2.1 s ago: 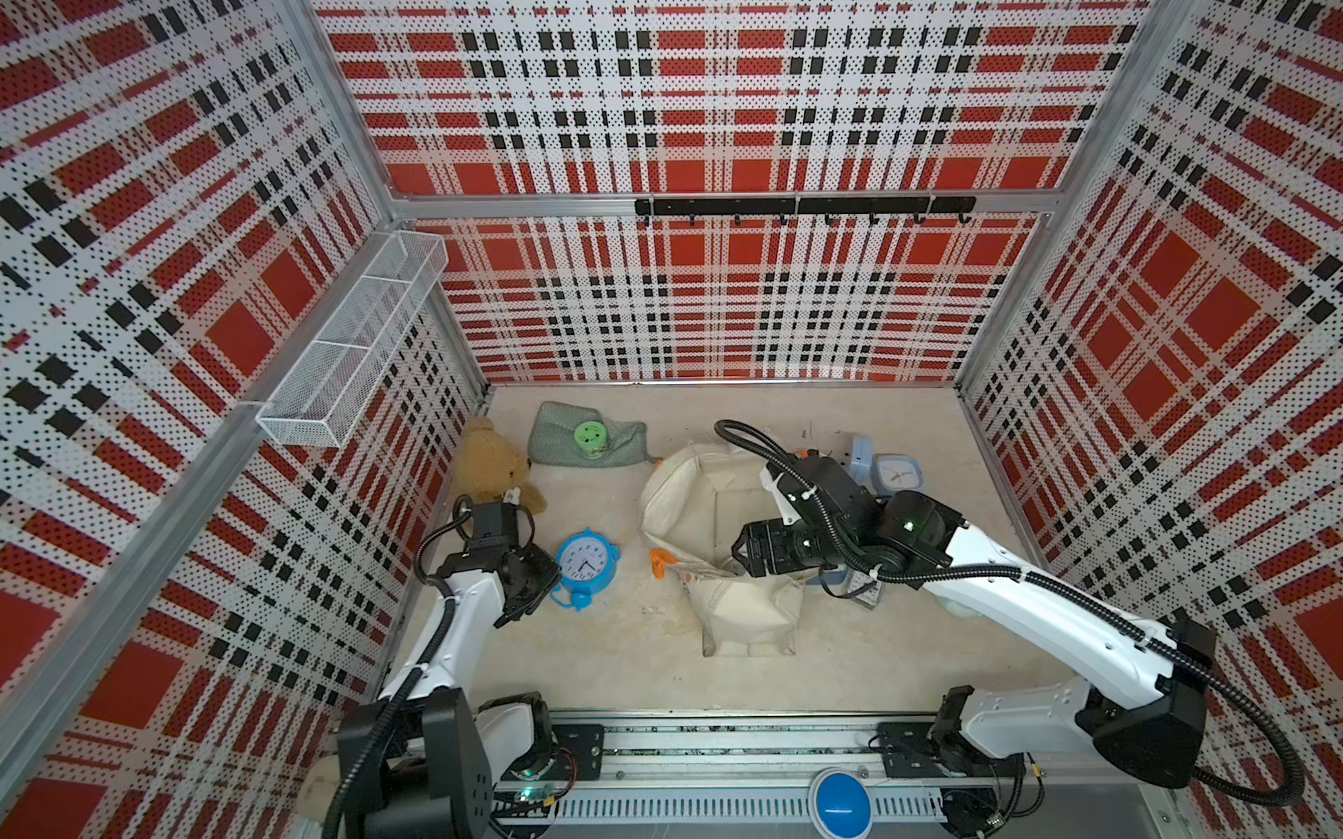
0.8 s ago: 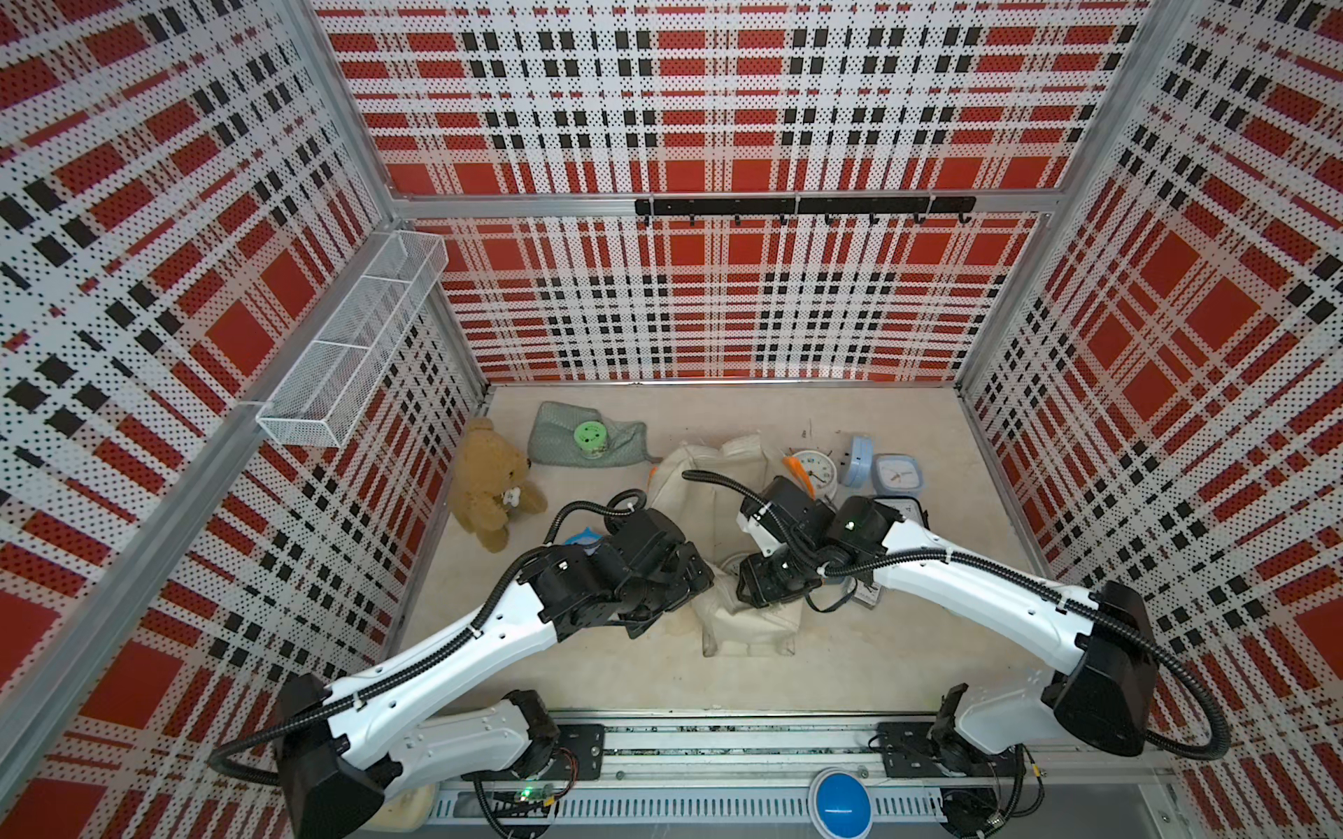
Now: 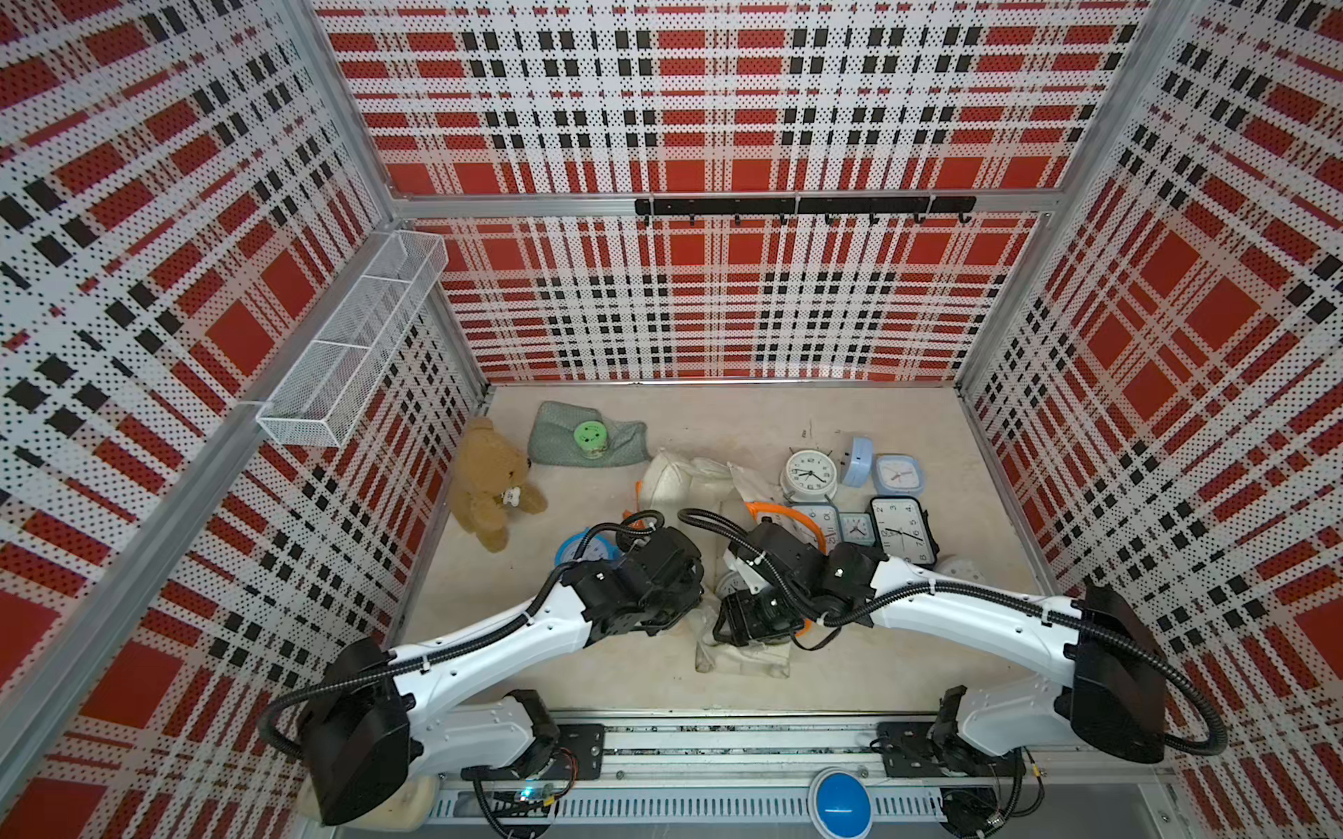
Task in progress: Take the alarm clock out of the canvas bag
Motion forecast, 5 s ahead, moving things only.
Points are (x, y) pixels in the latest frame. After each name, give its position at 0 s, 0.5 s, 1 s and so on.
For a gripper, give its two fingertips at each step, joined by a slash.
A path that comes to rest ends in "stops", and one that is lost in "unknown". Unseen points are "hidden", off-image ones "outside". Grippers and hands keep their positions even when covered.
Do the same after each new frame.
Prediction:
cream canvas bag with orange handles: (724, 552) (728, 537) (739, 535) (732, 539) (725, 543) (718, 547) (701, 543) (684, 538) (680, 538) (697, 546) (714, 554)
white twin-bell alarm clock: hidden (707, 573) hidden hidden hidden hidden hidden hidden (681, 566) stops
robot's left gripper: (686, 599)/(698, 589) (672, 532)/(676, 529) (704, 522)/(709, 522) (684, 537)/(689, 536) (666, 541)/(671, 540) (660, 546)/(665, 545) (660, 557)/(665, 557) (629, 546)/(685, 534) (611, 618)/(665, 576) (660, 566)/(702, 522) (652, 601)/(654, 599)
robot's right gripper: (714, 638)/(743, 632) (693, 613)/(727, 606) (713, 609)/(752, 603) (713, 567)/(755, 571) (671, 580)/(719, 584) (675, 578)/(725, 585) (722, 549)/(769, 569) (704, 543)/(740, 554) (687, 588)/(709, 588) (684, 604)/(706, 603) (708, 598)/(732, 605)

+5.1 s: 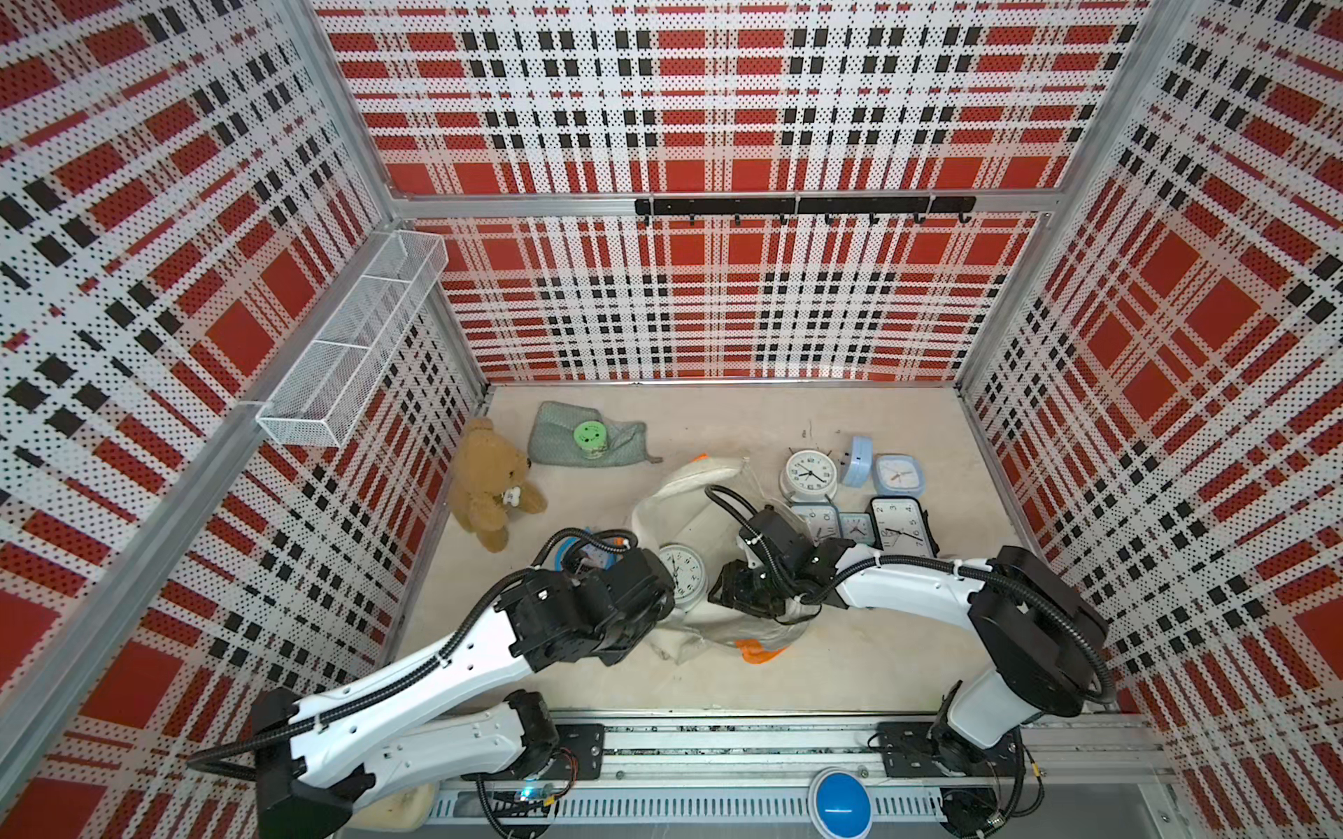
cream canvas bag with orange handles: (718, 556) (720, 577) (711, 568) (703, 564) (690, 560) (684, 558) (675, 547) (674, 550) (678, 550) (703, 541) (708, 548)
white twin-bell alarm clock: (678, 577) (676, 585) (676, 583) hidden (659, 585) (653, 587) hidden hidden hidden (676, 558) (683, 554)
robot's left gripper: (646, 618)/(648, 616) (643, 665)/(646, 663) (647, 664)/(649, 662) (644, 664)/(647, 662) (640, 667)/(642, 665) (637, 661)/(640, 658) (639, 616)/(641, 614) (615, 604)/(618, 602) (629, 601)/(632, 599) (637, 618)/(640, 617) (635, 632)/(638, 631)
robot's right gripper: (709, 599)/(733, 606) (713, 590)/(742, 602) (684, 586)/(710, 589) (663, 610)/(701, 614) (658, 603)/(676, 607) (678, 602)/(681, 602) (657, 605)/(673, 602) (617, 630)/(634, 632) (635, 621)/(664, 624) (654, 577)/(685, 591) (666, 563)/(698, 580)

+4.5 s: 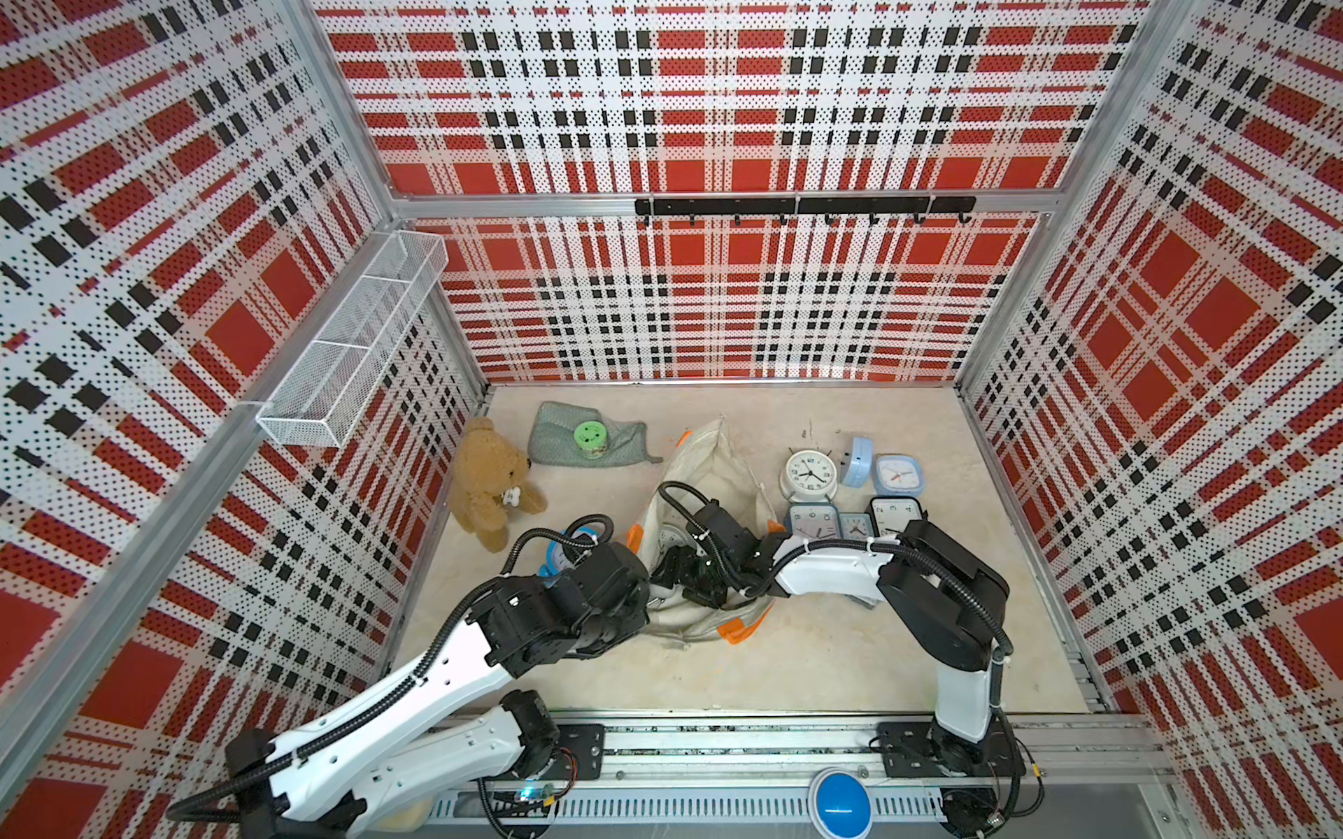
white twin-bell alarm clock: (676, 558) (683, 554) (684, 552) (684, 548) (684, 542) (684, 535) (681, 528) stops
robot's left gripper: (637, 618)/(640, 617) (635, 632)/(638, 631) (633, 634)/(636, 633) (635, 627)/(638, 626) (633, 628)/(636, 627) (617, 627)/(620, 626) (613, 628)/(616, 626) (642, 611)/(645, 610) (660, 612)/(662, 611) stops
robot's right gripper: (654, 577)/(685, 591) (666, 563)/(698, 580) (691, 537)/(725, 552) (630, 575)/(659, 580) (627, 578)/(648, 597) (650, 561)/(675, 583) (670, 545)/(703, 552) (701, 526)/(731, 526) (712, 568)/(739, 575) (710, 556)/(734, 564) (711, 554)/(719, 556)

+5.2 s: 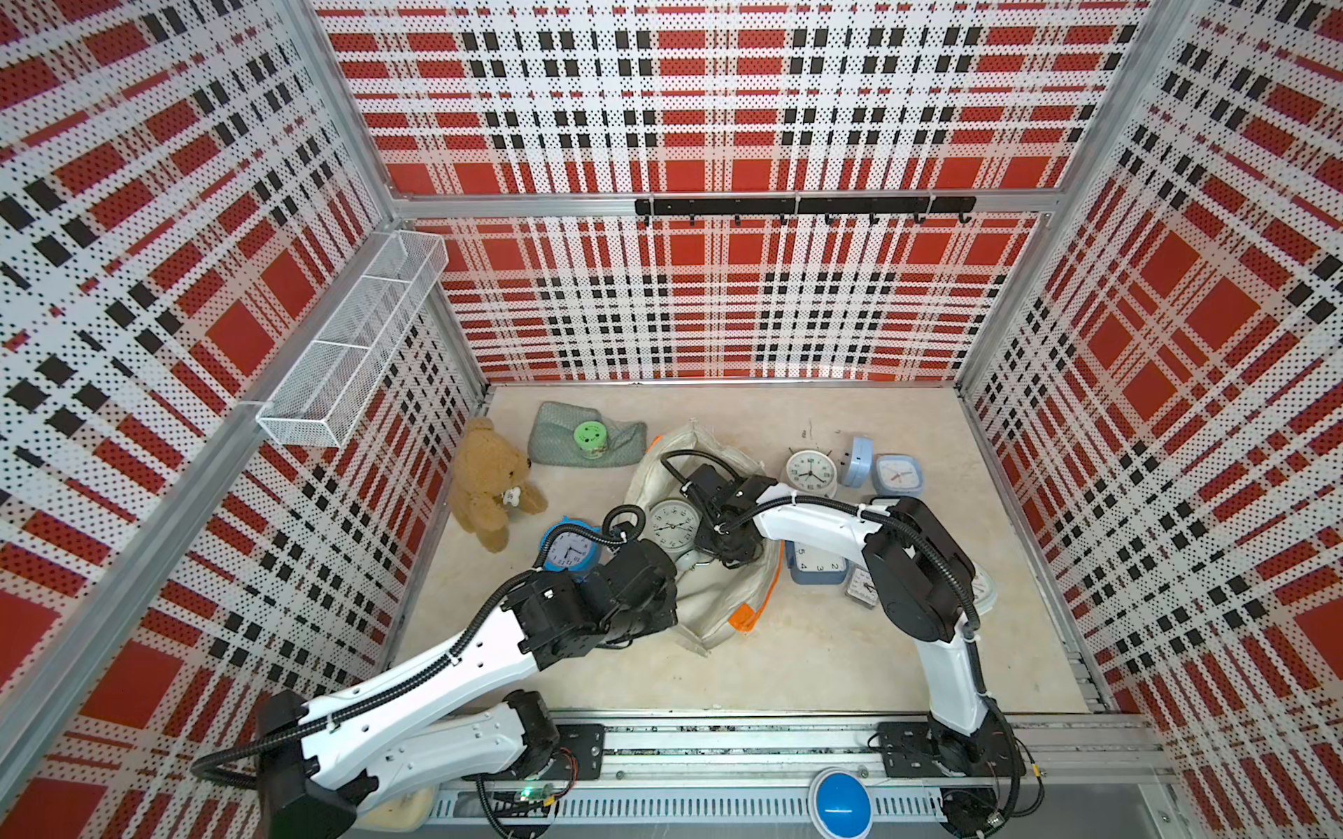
cream canvas bag with orange handles: (703, 541) (690, 522) (688, 505) (694, 491) (699, 476) (705, 461) stops
white twin-bell alarm clock: (671, 529) (716, 529) (709, 497) (723, 537) (736, 577) (749, 617) stops
robot's left gripper: (667, 606)/(669, 605) (649, 579)/(652, 578) (639, 546)/(641, 544) (649, 511)/(651, 509) (666, 490)/(667, 487) (667, 486)/(676, 466) (619, 473)/(630, 449) (609, 512)/(621, 489) (539, 483)/(585, 457) (493, 528)/(549, 506) (530, 512)/(583, 503)
robot's right gripper: (716, 550)/(717, 551) (713, 512)/(715, 512) (719, 486)/(721, 486) (771, 494)/(773, 494) (778, 579)/(779, 579) (759, 606)/(760, 606) (747, 608)/(748, 608) (790, 600)/(806, 600) (838, 482)/(899, 482) (924, 514)/(983, 531) (882, 498)/(935, 502)

